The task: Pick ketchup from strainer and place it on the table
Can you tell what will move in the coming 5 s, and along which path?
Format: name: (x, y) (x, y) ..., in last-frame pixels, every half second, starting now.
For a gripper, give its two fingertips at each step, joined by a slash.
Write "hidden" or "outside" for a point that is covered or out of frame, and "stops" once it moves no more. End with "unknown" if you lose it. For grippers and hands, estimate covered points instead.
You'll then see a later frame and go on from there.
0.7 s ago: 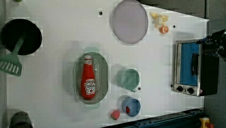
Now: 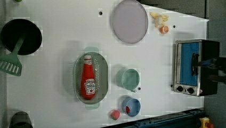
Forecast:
red ketchup bottle: (88, 80) (88, 80) (88, 80) (88, 80) (88, 80) (87, 79) (86, 79) (91, 81) (104, 74) (135, 55) (169, 35)
black robot gripper: (196, 64)/(209, 77) (139, 78)/(150, 82) (107, 85)/(118, 88) (87, 90)/(97, 93) (79, 90)/(92, 91) (80, 86)/(91, 87) (80, 84)/(90, 85) (83, 87)/(95, 88) (95, 79)/(107, 81) (126, 59)/(139, 63) (162, 36)/(174, 43)

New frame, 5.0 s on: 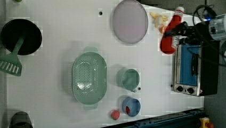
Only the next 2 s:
red ketchup bottle: (172, 33) (167, 43) (162, 54) (152, 59) (148, 59)
black robot gripper: (165, 35)/(177, 41) (161, 44)/(172, 50) (158, 54)/(168, 59) (148, 60)/(157, 65) (146, 60)/(156, 66)

